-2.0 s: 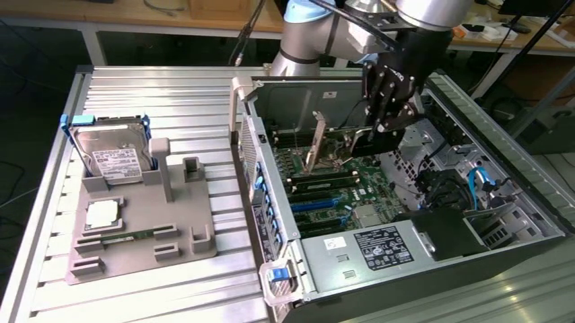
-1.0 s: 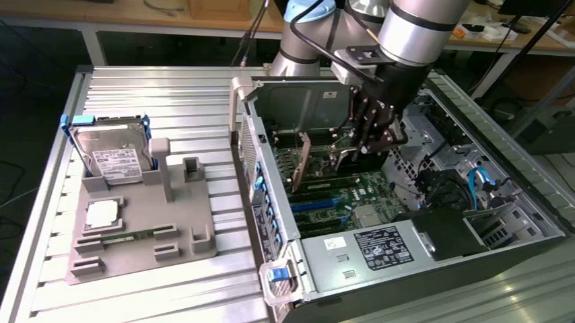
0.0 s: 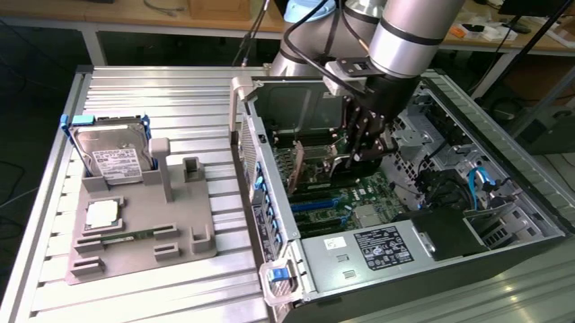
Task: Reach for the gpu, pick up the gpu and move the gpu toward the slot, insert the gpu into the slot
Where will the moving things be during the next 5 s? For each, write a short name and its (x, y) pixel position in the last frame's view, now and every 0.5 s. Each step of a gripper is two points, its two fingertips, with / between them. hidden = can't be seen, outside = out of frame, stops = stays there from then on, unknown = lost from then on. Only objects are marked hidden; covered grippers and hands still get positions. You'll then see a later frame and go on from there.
graphics card: (334, 168) (332, 170) (332, 173) (332, 175) (331, 176) (328, 179) (326, 180) (325, 183) (321, 185) (319, 187) (317, 188)
gripper: (347, 157)/(351, 164) (343, 159)/(347, 166) (344, 163)/(348, 171) (344, 165)/(348, 173) (342, 168)/(346, 175) (339, 169)/(343, 177) (337, 170)/(341, 178) (337, 173)/(341, 181) (335, 176)/(339, 184) (331, 178)/(335, 185) (331, 179)/(334, 187)

